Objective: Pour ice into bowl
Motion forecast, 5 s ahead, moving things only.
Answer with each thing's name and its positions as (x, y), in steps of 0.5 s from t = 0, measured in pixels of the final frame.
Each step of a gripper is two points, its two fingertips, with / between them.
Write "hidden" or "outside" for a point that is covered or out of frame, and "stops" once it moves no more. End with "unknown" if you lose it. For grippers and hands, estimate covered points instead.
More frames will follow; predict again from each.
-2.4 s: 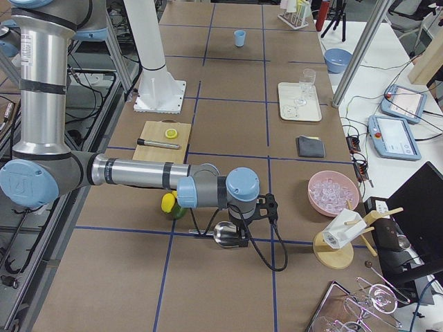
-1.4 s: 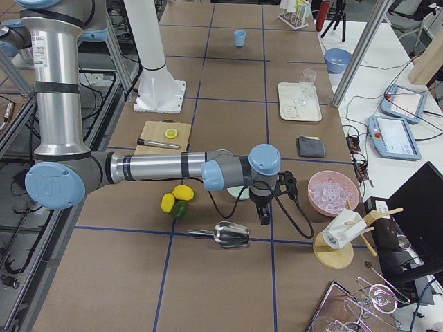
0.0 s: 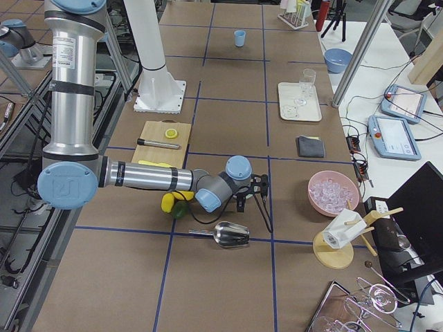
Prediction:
pale green bowl: (239, 190) (239, 190) (242, 173) (248, 144) (253, 114) (248, 97) (243, 81) (239, 66) (240, 69) (242, 73) (243, 75)
robot's left gripper: outside outside/(254, 1) outside/(248, 3) (250, 5)/(248, 11) (244, 16)/(243, 22) (237, 21)/(237, 27) (234, 26)/(233, 33) (235, 29)/(234, 36) (236, 32)/(236, 39) (238, 35)/(238, 42) (239, 36)/(239, 43)
robot's right gripper: (243, 188)/(242, 207) (242, 188)/(240, 205) (241, 194)/(241, 197) (243, 170)/(243, 171) (247, 124)/(247, 124) (236, 91)/(235, 91) (235, 74)/(235, 74) (236, 73)/(236, 73) (240, 79)/(240, 80) (241, 77)/(237, 84) (239, 74)/(234, 84)

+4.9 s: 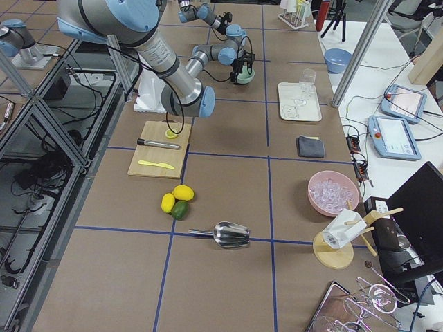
light blue cup: (239, 38) (239, 38) (240, 37) (244, 35) (248, 32) (252, 30) (255, 32) (253, 34) (251, 37) (247, 44) (246, 48)
robot's left gripper: (239, 36)/(239, 43) (239, 36)/(239, 43) (241, 34)/(241, 42) (245, 36)/(244, 44) (250, 34)/(250, 40) (256, 31)/(254, 38) (262, 34)/(259, 41) (263, 33)/(261, 40) (256, 36)/(255, 45) (251, 43)/(250, 53) (250, 46)/(248, 57)
robot's right gripper: (240, 74)/(235, 84) (236, 75)/(232, 86) (237, 84)/(234, 95) (240, 88)/(238, 99) (241, 89)/(238, 100) (238, 90)/(236, 102) stops

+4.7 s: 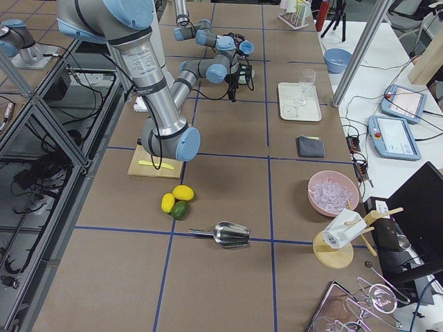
robot's left gripper: (251, 44)/(249, 55) (250, 47)/(248, 57) (251, 46)/(248, 56) (252, 45)/(249, 53) (253, 44)/(249, 52) (253, 42)/(250, 50) (253, 41)/(251, 48) (253, 41)/(251, 48) (252, 41)/(249, 49) (250, 40)/(245, 50) (246, 39)/(242, 49)

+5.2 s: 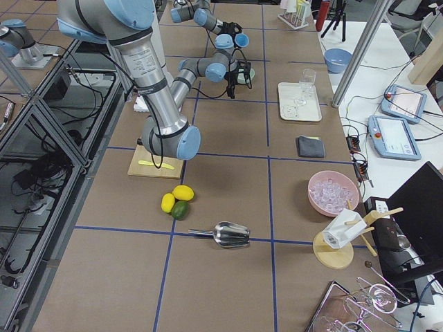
light blue cup: (241, 40) (240, 35) (239, 30) (240, 30) (242, 32) (242, 34) (242, 36) stops
robot's left gripper: (246, 37)/(242, 47) (246, 32)/(242, 41) (244, 30)/(241, 37) (244, 30)/(242, 36) (246, 33)/(245, 38) (246, 35)/(245, 40) (245, 36)/(245, 41) (245, 35)/(244, 41) (244, 34)/(243, 40) (241, 31)/(239, 38) (238, 32)/(235, 39)
robot's right gripper: (236, 85)/(233, 98) (235, 85)/(232, 98) (235, 84)/(232, 97) (235, 84)/(232, 97) (235, 84)/(232, 97) (235, 84)/(232, 96) (235, 84)/(232, 96) (235, 84)/(232, 97) (235, 84)/(232, 96) (238, 80)/(235, 92) (245, 77)/(242, 88)

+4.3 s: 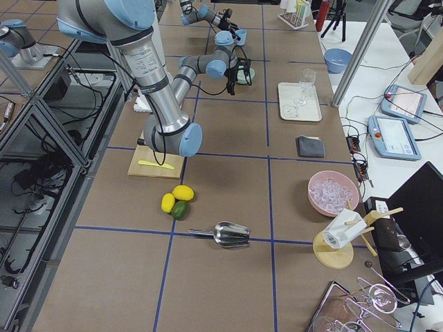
pale green bowl: (243, 75) (243, 75) (243, 75) (243, 75) (243, 74) (243, 71) (243, 67) (246, 67) (246, 93) (247, 120) (242, 153)
robot's left gripper: (242, 32)/(241, 39) (239, 31)/(236, 38) (237, 32)/(234, 38) (235, 30)/(232, 36) (230, 25)/(227, 30) (232, 19)/(227, 24) (238, 17)/(233, 23) (255, 4)/(248, 12) outside/(260, 2) outside outside
robot's right gripper: (236, 82)/(233, 94) (242, 77)/(239, 89) (248, 75)/(245, 86) (245, 76)/(242, 87) (241, 79)/(238, 89) (240, 83)/(239, 86) (242, 76)/(242, 76) (245, 73)/(245, 74) (246, 89)/(246, 90) (247, 125)/(247, 126) (241, 167)/(241, 168)

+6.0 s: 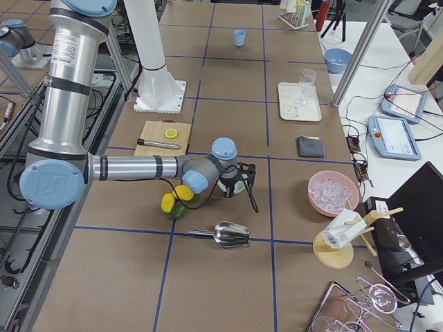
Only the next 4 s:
robot's right gripper: (232, 190)/(232, 195) (242, 197)/(244, 217) (245, 203)/(248, 227) (245, 206)/(245, 232) stops

